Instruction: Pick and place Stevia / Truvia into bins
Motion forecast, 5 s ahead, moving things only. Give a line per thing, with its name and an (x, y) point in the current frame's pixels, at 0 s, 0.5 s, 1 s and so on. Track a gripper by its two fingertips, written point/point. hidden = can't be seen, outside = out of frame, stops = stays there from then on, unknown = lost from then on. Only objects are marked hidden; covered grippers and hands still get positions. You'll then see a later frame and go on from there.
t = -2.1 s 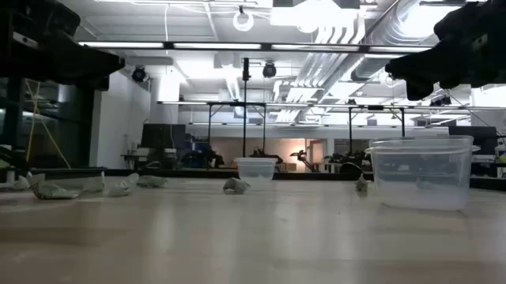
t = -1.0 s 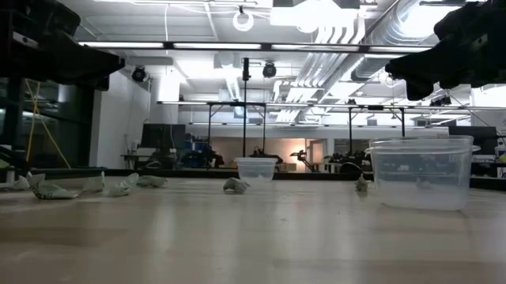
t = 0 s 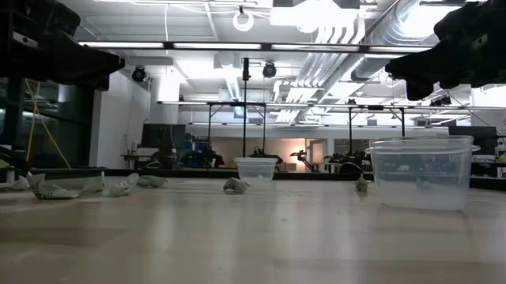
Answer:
robot's left gripper: (123, 63)/(118, 60) (123, 64)/(118, 60) (123, 63)/(118, 60) (123, 63)/(118, 60) (127, 66)/(122, 63) (131, 71)/(127, 68) stops
robot's right gripper: (391, 65)/(388, 67) (391, 65)/(388, 67) (391, 65)/(388, 67) (391, 65)/(388, 67) (381, 64)/(379, 67) (388, 101)/(378, 106) (418, 151)/(402, 153) (351, 125)/(349, 128) (422, 160)/(409, 160) (437, 181)/(420, 179) (442, 189)/(425, 188)

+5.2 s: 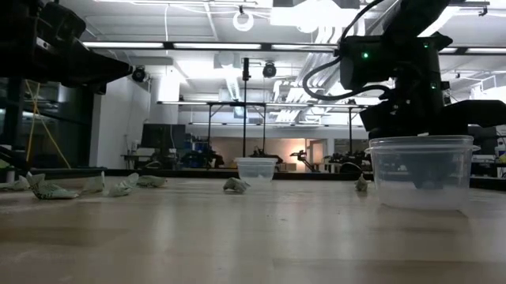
crumpled green sweetener packet: (425, 185) (419, 178) (414, 171) (394, 117) (400, 96) (424, 159) (436, 189) stops
crumpled green sweetener packet: (361, 184) (361, 184) (361, 184) (361, 184) (361, 184) (361, 184) (361, 184) (362, 184) (369, 170) (381, 148) (392, 126)
robot's right gripper: (437, 190)/(421, 188) (428, 189)/(427, 188) (409, 171)/(409, 171) (387, 104)/(387, 104) (406, 84)/(406, 84) (409, 89)/(395, 93) (362, 151)/(347, 150) (359, 178)/(346, 176) (371, 189)/(361, 187) (337, 129)/(337, 129) (396, 116)/(395, 116)

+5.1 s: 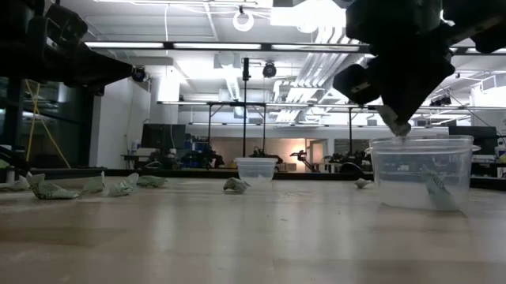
crumpled green sweetener packet: (395, 121) (420, 177) (425, 189) stops
crumpled green sweetener packet: (363, 183) (363, 183) (363, 183) (362, 184) (373, 168) (387, 148) (399, 163) (399, 194) stops
robot's left gripper: (133, 72)/(131, 69) (133, 72)/(131, 69) (133, 72)/(131, 69) (133, 72)/(131, 69) (133, 72)/(131, 69) (133, 72)/(131, 69) (134, 72)/(131, 69) (134, 72)/(131, 69) (134, 72)/(131, 69) (134, 65)/(131, 62) (154, 75)/(149, 58)
robot's right gripper: (396, 121)/(392, 122) (358, 132)/(340, 131) (361, 161)/(351, 161) (369, 191)/(359, 189) (360, 179)/(358, 179) (383, 132)/(382, 132) (393, 122)/(379, 128) (286, 113)/(281, 115) (332, 60)/(332, 61) (386, 59)/(385, 60) (386, 63)/(385, 63)

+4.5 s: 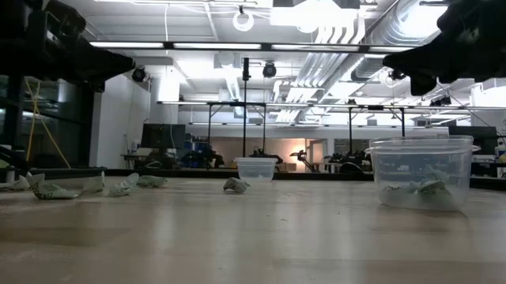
crumpled green sweetener packet: (151, 181) (151, 181) (151, 181) (152, 181) (172, 166) (231, 128) (257, 143) (260, 174) stops
robot's left gripper: (134, 65)/(131, 62) (154, 75)/(149, 58) (164, 148)/(161, 148) (159, 180)/(152, 188) (163, 178)/(163, 178) (239, 119)/(239, 119) (260, 145)/(260, 145) (249, 137)/(247, 135) (254, 132)/(237, 132) (243, 190)/(228, 191) (239, 186)/(239, 186)
robot's right gripper: (386, 59)/(385, 60) (386, 63)/(385, 63) (384, 68)/(384, 68) (384, 69)/(384, 69) (384, 70)/(384, 70) (384, 73)/(384, 73) (385, 77)/(385, 77) (385, 82)/(385, 82) (386, 87)/(386, 87) (389, 100)/(389, 100) (389, 100)/(389, 100)

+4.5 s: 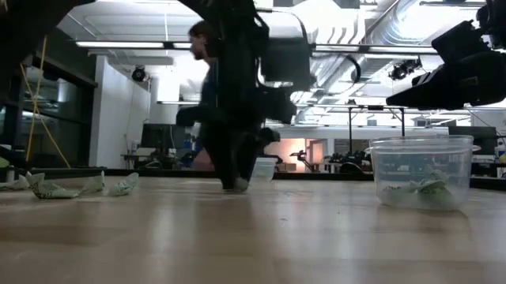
crumpled green sweetener packet: (236, 186) (243, 181) (250, 176) (255, 172) stops
crumpled green sweetener packet: (123, 186) (123, 186) (123, 186) (123, 186) (123, 186) (119, 186) (114, 186) (109, 185) stops
robot's left gripper: (243, 190)/(228, 191) (239, 186)/(239, 186) (260, 145)/(259, 145) (238, 137)/(238, 134) (166, 134)/(166, 129) (145, 135)/(165, 142) (120, 185)/(144, 196) (137, 165)/(160, 175) (115, 166)/(133, 179) (126, 167)/(114, 176) (126, 177)/(111, 183)

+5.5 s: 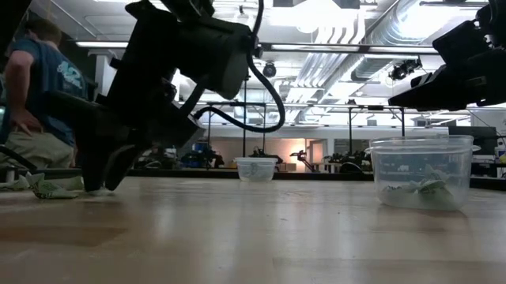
crumpled green sweetener packet: (100, 187) (103, 183) (156, 179) (208, 174) (251, 170) stops
robot's left gripper: (108, 196)/(87, 202) (118, 198)/(117, 198) (254, 155)/(254, 155) (269, 132)/(269, 133) (261, 134)/(263, 135) (184, 128)/(192, 126) (143, 110)/(146, 110) (85, 128)/(82, 135) (65, 127)/(85, 129) (78, 162)/(103, 165) (64, 195)/(84, 199)

